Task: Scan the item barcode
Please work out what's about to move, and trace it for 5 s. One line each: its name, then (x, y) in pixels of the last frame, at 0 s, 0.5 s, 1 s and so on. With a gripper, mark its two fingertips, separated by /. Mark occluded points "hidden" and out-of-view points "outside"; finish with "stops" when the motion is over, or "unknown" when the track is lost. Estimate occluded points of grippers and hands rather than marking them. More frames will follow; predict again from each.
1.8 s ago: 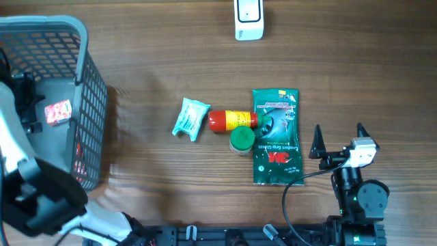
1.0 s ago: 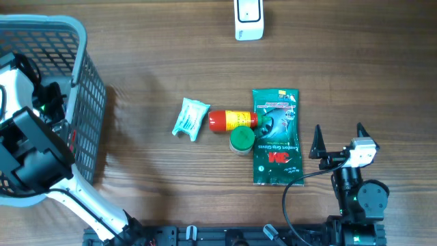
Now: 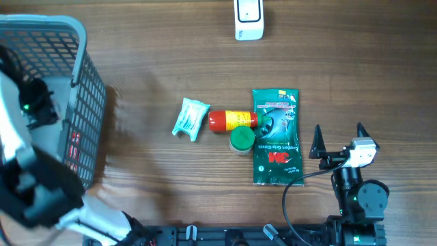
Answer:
red Nescafe stick sachet: (72, 159) (72, 159) (72, 159) (72, 159) (72, 159) (72, 159) (72, 159) (72, 159) (70, 157) (41, 156) (37, 117)
robot's left gripper: (55, 122)/(48, 103) (84, 104)/(81, 76) (167, 140)/(176, 118) (169, 134)/(184, 107) (80, 86)/(85, 39) (22, 152)/outside (54, 145)/(33, 125) (89, 149)/(74, 130) (83, 154)/(77, 147) (65, 144)/(65, 144) (27, 118)/(27, 118)

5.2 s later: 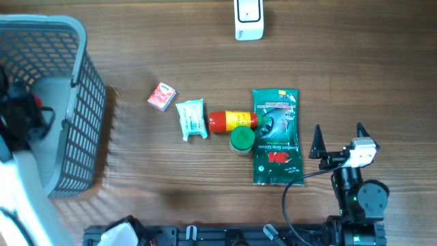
red Nescafe stick sachet: (36, 102) hidden (213, 146) stops
small jar with green lid: (242, 140) (242, 140) hidden (251, 126) stops
green 3M gloves packet: (277, 137) (277, 137) (278, 136) (287, 130) stops
robot's left gripper: (26, 107)/(26, 106) (157, 127)/(157, 126) (227, 147)/(227, 147) (217, 161)/(234, 134) (199, 93)/(227, 67) (105, 30)/outside (35, 14)/outside outside/(55, 8) outside outside outside/(3, 183)
robot's right gripper: (318, 126)/(356, 123) (318, 126)/(356, 123) (318, 126)/(356, 123) (318, 126)/(356, 123) (318, 126)/(356, 123) (318, 126)/(356, 123) (321, 123)/(351, 126) (295, 134)/(299, 141) (282, 145)/(296, 150) (314, 128)/(343, 143) (306, 121)/(334, 140)

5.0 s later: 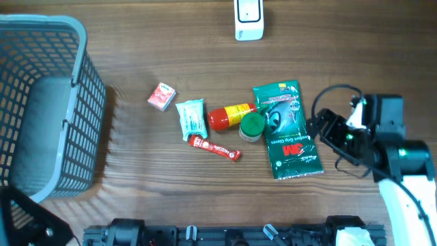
small jar with green lid: (251, 127) (251, 127) (250, 127) (249, 127) (250, 128) (252, 129) (254, 128) (256, 125) (259, 123) (261, 120) (263, 126)
green 3M gloves packet: (287, 130) (287, 130) (287, 130) (287, 130) (288, 130) (288, 130) (289, 129) (292, 127) (294, 126) (299, 125) (305, 125)
robot's left gripper: outside/(3, 183) (21, 148)/(59, 160) (31, 153)/(72, 163) (27, 153)/(66, 154) (27, 153)/(66, 153) (24, 154)/(64, 155) (25, 154)/(65, 155) (68, 140)/(107, 140) (94, 138)/(130, 135) (100, 143)/(135, 138) (100, 143)/(135, 139)
robot's right gripper: (306, 121)/(334, 140) (281, 105)/(305, 132) (255, 112)/(271, 144) (242, 112)/(251, 139) (244, 101)/(258, 133) (239, 119)/(255, 146) (244, 131)/(264, 137) (246, 130)/(279, 125) (257, 106)/(275, 134) (254, 109)/(265, 138) (256, 113)/(274, 138)

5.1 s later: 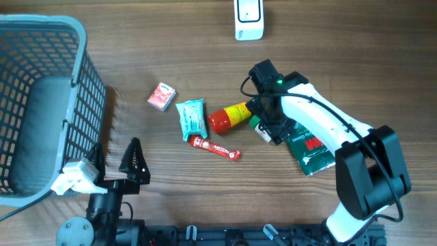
small jar with green lid: (264, 128) (262, 128) (264, 131) (264, 141) (264, 151) (264, 159) hidden (244, 25) (244, 15) (243, 5) hidden
robot's left gripper: (100, 143)/(135, 139) (100, 143)/(135, 139) (101, 143)/(135, 139) (101, 143)/(135, 139) (107, 152)/(141, 146) (116, 175)/(149, 166) stops
robot's right gripper: (256, 113)/(275, 137) (252, 115)/(279, 132) (257, 123)/(281, 136) (247, 136)/(274, 145) (237, 161)/(264, 171) (245, 143)/(273, 154) (254, 61)/(283, 72) (231, 29)/(260, 28) (226, 1)/outside outside/(283, 0) (434, 69)/outside

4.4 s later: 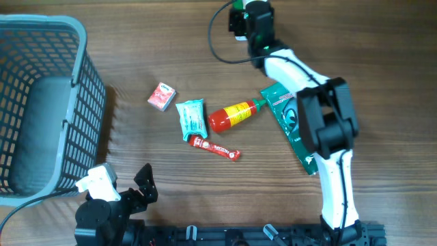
red sauce bottle with yellow label: (234, 115) (234, 115) (234, 115) (234, 115) (234, 115) (234, 116) (234, 117) (215, 100) (201, 99) (186, 98) (189, 114)
robot's right gripper: (236, 7)/(262, 6) (421, 42)/outside outside outside/(436, 7) (232, 80)/(257, 105) (210, 112)/(230, 136) (213, 120)/(223, 134) (207, 120)/(223, 121) (196, 129)/(200, 123) (184, 108)/(190, 122) (193, 135)/(197, 142)

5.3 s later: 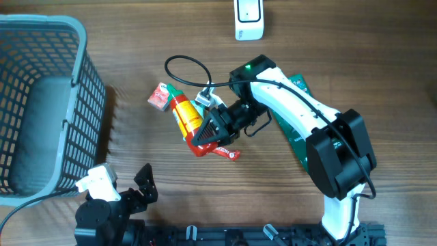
red sauce bottle with yellow label: (190, 122) (208, 127) (248, 78) (255, 34) (296, 31) (353, 38) (405, 55) (431, 79) stops
green 3M gloves packet: (306, 124) (306, 124) (306, 124) (306, 124) (306, 124) (306, 124) (306, 124) (306, 124) (306, 124) (306, 124) (276, 127)
robot's right gripper: (194, 143)/(196, 148) (204, 145)/(210, 148) (246, 106)/(263, 102) (246, 50)/(266, 51) (228, 25)/(246, 26) (255, 34)/(272, 39) (409, 59)/(422, 73) (414, 68)/(436, 93) (374, 6)/(411, 29) (276, 114)/(308, 108) (275, 126)/(293, 121)

